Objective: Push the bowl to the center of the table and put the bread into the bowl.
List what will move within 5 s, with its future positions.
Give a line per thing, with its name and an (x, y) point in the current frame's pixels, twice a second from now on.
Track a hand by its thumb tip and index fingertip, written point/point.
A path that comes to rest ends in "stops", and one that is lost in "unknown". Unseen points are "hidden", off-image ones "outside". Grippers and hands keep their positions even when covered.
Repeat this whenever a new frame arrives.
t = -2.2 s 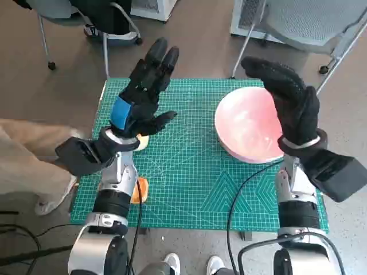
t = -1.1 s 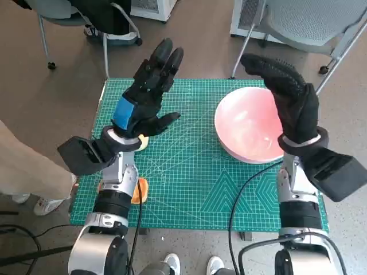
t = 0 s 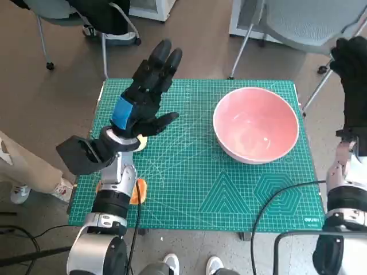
pink bowl: (256, 125) (256, 125) (256, 125) (256, 125) (252, 126) (242, 126) (229, 128) (214, 131) (203, 134) (200, 135) (200, 135)
hand on the left: (177, 115)/(167, 41) (176, 115)/(165, 42) (174, 115)/(163, 42) (173, 115)/(161, 43) (173, 115)/(160, 43) (173, 115)/(160, 44) (172, 115)/(161, 44) (171, 115)/(160, 45) (170, 116)/(158, 46) (169, 117)/(157, 48) (164, 118)/(150, 48)
hand on the right: (366, 64)/(341, 42) (364, 71)/(335, 61) (360, 78)/(329, 76) (349, 84)/(319, 82) (336, 88)/(308, 86) (322, 88)/(295, 86) (304, 88)/(279, 87) (285, 88)/(260, 88) (270, 88)/(246, 89) (269, 84)/(245, 84) (285, 73)/(249, 68)

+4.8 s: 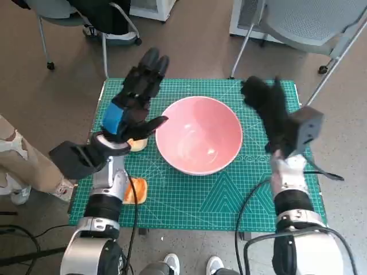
hand on the left: (167, 118)/(154, 49) (159, 117)/(143, 46) (162, 116)/(146, 45) (138, 157)/(138, 79) (113, 191)/(117, 114) (119, 208)/(128, 145) (122, 207)/(134, 151) (125, 206)/(139, 158) (128, 205)/(143, 164) (129, 203)/(142, 167) (129, 198)/(141, 168)
hand on the right: (277, 78)/(252, 78) (296, 64)/(245, 52) (278, 80)/(224, 64) (282, 81)/(226, 63) (279, 82)/(224, 64) (275, 85)/(220, 69) (278, 87)/(222, 70) (282, 88)/(225, 72) (285, 89)/(227, 73) (285, 89)/(227, 73) (288, 88)/(228, 72)

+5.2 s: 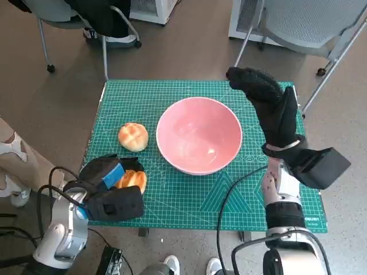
long striped bread loaf: (123, 182) (122, 181) (124, 181) (121, 146) (134, 116) (157, 105) (179, 102) (196, 105) (196, 135) (196, 135) (196, 139)
hand on the left: (128, 196)/(141, 167) (128, 195)/(141, 167) (126, 198)/(143, 166) (123, 164)/(140, 127) (136, 135)/(153, 95) (157, 125)/(176, 85) (176, 120)/(199, 85) (191, 120)/(218, 85) (191, 135)/(221, 89) (190, 132)/(221, 74) (157, 134)/(175, 67)
hand on the right: (290, 88)/(229, 71) (288, 88)/(227, 72) (289, 87)/(228, 71) (287, 87)/(227, 71) (288, 87)/(228, 72) (294, 88)/(233, 71) (302, 87)/(240, 68) (308, 87)/(245, 67) (307, 88)/(245, 67) stops

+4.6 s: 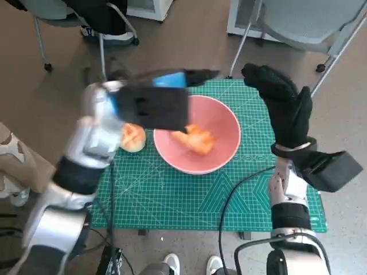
hand on the left: (186, 132)/(218, 73) (150, 135)/(165, 66) (129, 139)/(134, 66) (131, 143)/(139, 80) (136, 144)/(146, 93) (136, 145)/(143, 99) (136, 148)/(141, 106) (136, 151)/(142, 113) (137, 153)/(143, 116) (136, 151)/(142, 117) (135, 149)/(141, 117)

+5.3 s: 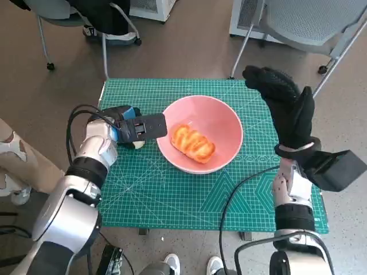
round bread bun: (132, 135) (134, 125) (135, 115) (143, 100) (152, 95) (181, 108) (194, 113) (204, 126) (218, 139) (217, 135) (214, 132)
hand on the left: (134, 147)/(140, 117) (134, 138)/(141, 107) (135, 128)/(142, 96) (140, 116)/(155, 83) (146, 115)/(167, 76) (174, 126)/(198, 91) (185, 129)/(212, 97) (187, 136)/(217, 97) (190, 139)/(222, 84) (190, 133)/(212, 69) (179, 127)/(186, 59)

